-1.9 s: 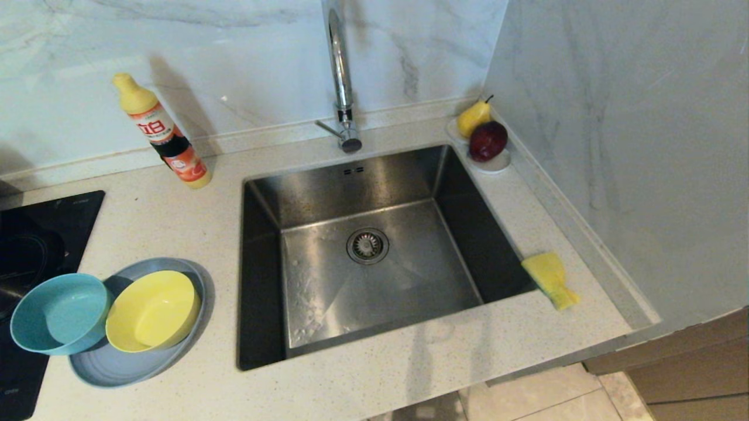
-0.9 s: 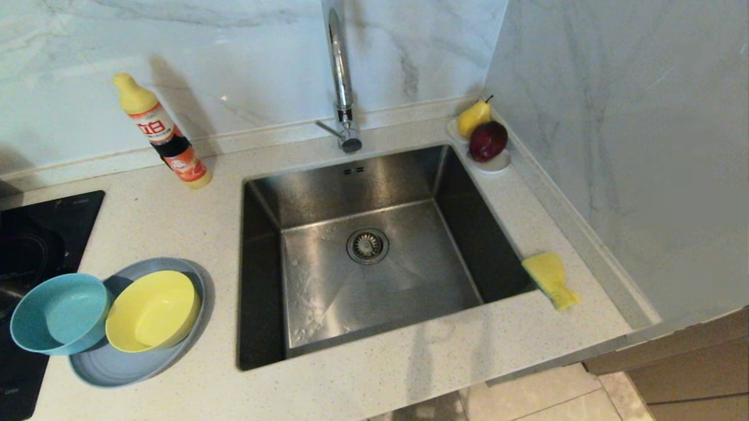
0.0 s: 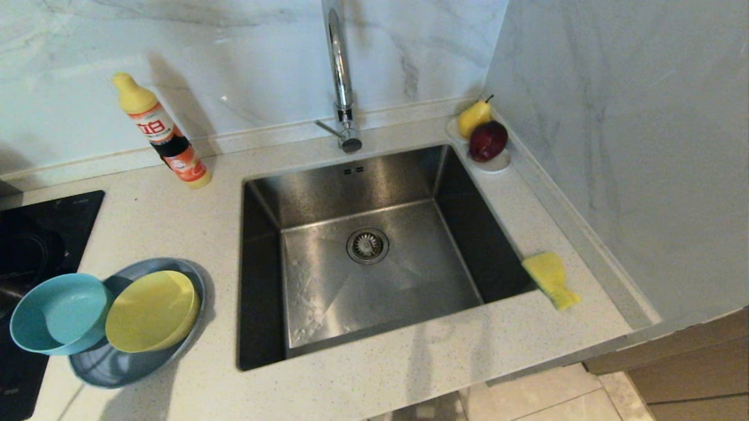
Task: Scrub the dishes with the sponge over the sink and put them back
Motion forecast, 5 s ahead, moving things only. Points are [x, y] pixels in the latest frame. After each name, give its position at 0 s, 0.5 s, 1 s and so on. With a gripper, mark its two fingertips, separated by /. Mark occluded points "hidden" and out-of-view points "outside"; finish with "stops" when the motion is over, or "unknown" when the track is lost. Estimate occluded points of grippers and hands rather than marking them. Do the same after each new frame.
yellow dish soap bottle: [163, 132] [163, 132] [163, 132] [163, 132] [163, 132] [163, 130] [163, 128] [161, 126] [151, 118] [124, 91] [90, 62]
robot's left gripper: outside [79, 154]/[80, 153] [141, 171]/[143, 171] [137, 173]/[173, 160] [137, 165]/[183, 147] [146, 154]/[193, 135] [153, 146]/[199, 127] [152, 143]/[192, 127] [160, 140]/[182, 131] [143, 126]/[167, 116] [83, 71]/[114, 57]

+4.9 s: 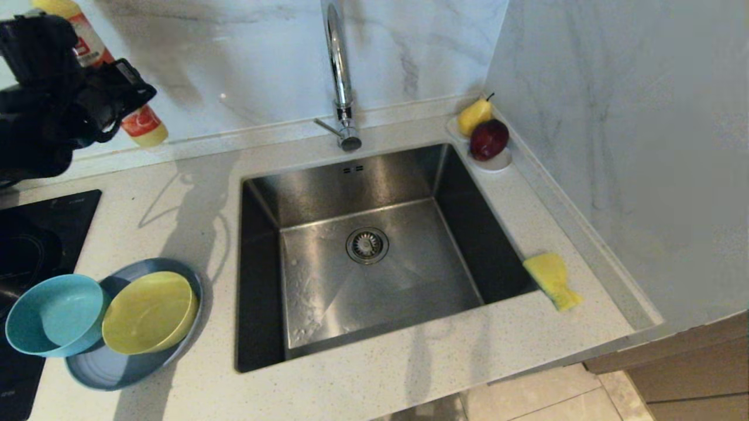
yellow dish soap bottle: [104, 71] [52, 37] [0, 2] [99, 2] [197, 1] [297, 8] [401, 46] [505, 89] [568, 170] [561, 257] [556, 297]
robot's left gripper: [103, 87]/[131, 75] [31, 4]/outside outside outside outside outside [428, 11]/[488, 12] [474, 118]/[529, 138] [501, 195]/[547, 224] [520, 234]/[557, 270] [518, 274]/[547, 313]

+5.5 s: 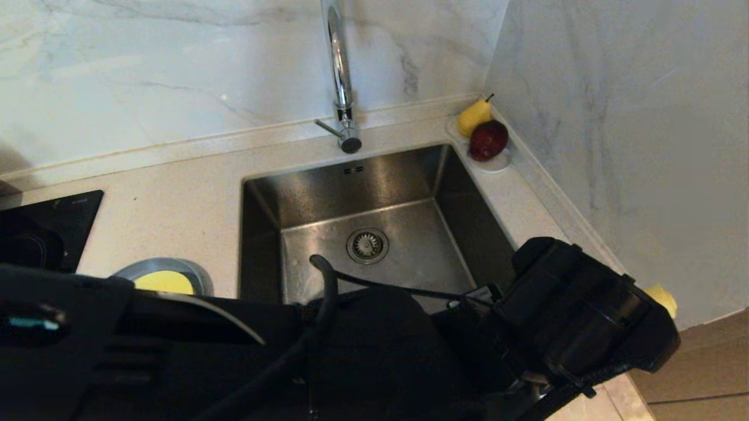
yellow dish soap bottle: [551, 331] [545, 353] [534, 358] [524, 362] [520, 367] [517, 366] [515, 363] [513, 351] [506, 340] [506, 326] [511, 313]
robot's left gripper: [497, 307]/[518, 348] [495, 323]/[511, 364] [494, 319]/[506, 358] [486, 329]/[494, 367] [473, 326]/[479, 362] [467, 327]/[472, 361] [462, 326]/[465, 358] [460, 319]/[464, 350] [451, 313]/[453, 343] [451, 302]/[455, 330] [465, 286]/[467, 313]

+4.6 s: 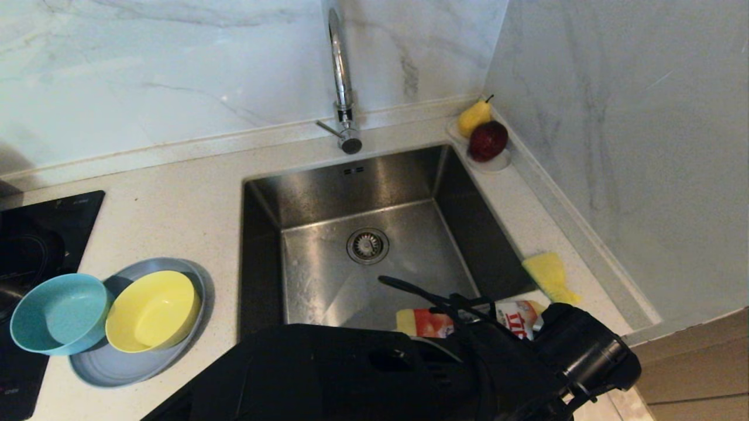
yellow dish soap bottle: [506, 323] [512, 310] [511, 298] [509, 293] [507, 293] [505, 290] [496, 282] [484, 273] [481, 268] [482, 264] [486, 244]
robot's left gripper: [453, 300]/[457, 327] [468, 279]/[469, 307] [472, 265]/[469, 292] [473, 259]/[468, 285] [473, 258]/[467, 284] [473, 259]/[468, 285] [459, 247]/[457, 272] [451, 244]/[450, 268] [450, 245]/[449, 268] [451, 240]/[451, 264] [452, 218]/[454, 243]

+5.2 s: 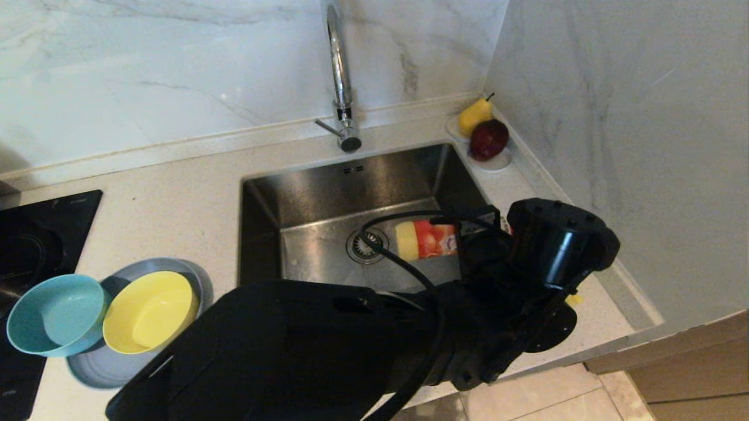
yellow dish soap bottle: [488, 235] [490, 162] [460, 102] [382, 62] [304, 22] [195, 0] [97, 15] [38, 44] [35, 87] [65, 117] [98, 132]
robot's left gripper: [454, 205]/[457, 231] [446, 142]/[456, 175] [445, 75]/[465, 114] outside/[481, 42] outside outside outside [12, 26]/[56, 11] [37, 105]/[76, 94] [64, 139]/[98, 126] [99, 157]/[127, 145]

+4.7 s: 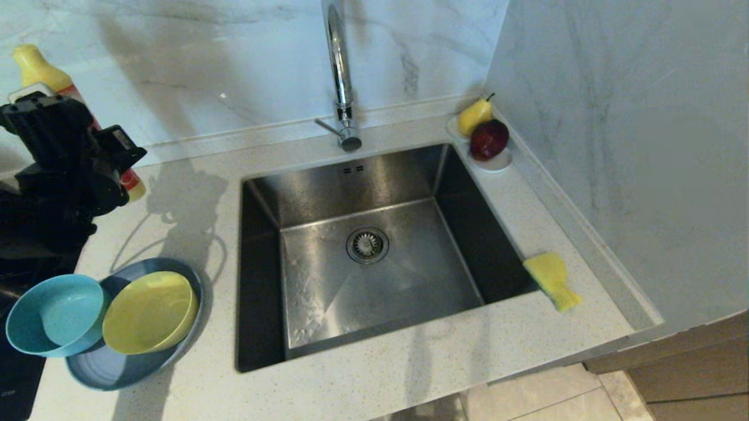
yellow dish soap bottle: [82, 126] [113, 137] [118, 140] [121, 143] [130, 147] stops
robot's left gripper: [78, 147]/[110, 135] [107, 158]/[135, 145] [117, 163]/[143, 150] [115, 153]/[141, 140] [122, 157]/[147, 144] [125, 159]/[150, 146] [121, 162]/[153, 146] [112, 160]/[155, 137] [77, 126]/[131, 97] outside/[66, 14] outside

